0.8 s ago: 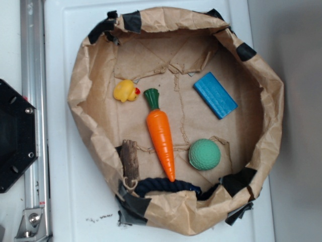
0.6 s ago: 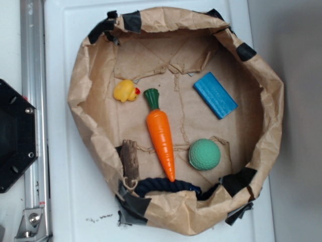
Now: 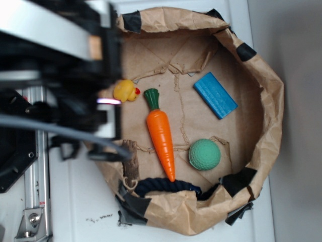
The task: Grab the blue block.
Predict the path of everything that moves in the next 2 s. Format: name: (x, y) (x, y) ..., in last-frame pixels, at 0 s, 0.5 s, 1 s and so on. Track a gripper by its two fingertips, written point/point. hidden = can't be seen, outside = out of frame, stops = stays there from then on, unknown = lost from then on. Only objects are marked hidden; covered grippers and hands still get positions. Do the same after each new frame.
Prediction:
blue block: (215, 95) (215, 95) (215, 95) (198, 101) (170, 109)
orange toy carrot: (160, 134) (160, 134) (160, 134) (151, 135) (135, 137)
green dimpled ball: (204, 154) (204, 154) (204, 154) (197, 157) (186, 162)
black robot gripper: (108, 126)/(105, 23) (189, 125)/(194, 58) (198, 124)/(211, 69) (190, 130)/(204, 79) (168, 140)/(182, 89)

